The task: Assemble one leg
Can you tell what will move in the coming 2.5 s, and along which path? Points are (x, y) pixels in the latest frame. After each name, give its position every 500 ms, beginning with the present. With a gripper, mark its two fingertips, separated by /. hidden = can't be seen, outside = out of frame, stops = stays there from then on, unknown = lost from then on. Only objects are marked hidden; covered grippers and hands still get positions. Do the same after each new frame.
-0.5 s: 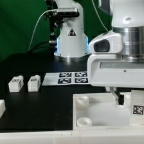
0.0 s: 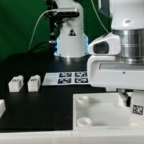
gripper: (128, 106)/outside (136, 104)/outside (140, 104)/(139, 111) (138, 102)/(137, 114) (134, 89)/outside (134, 86)/outside

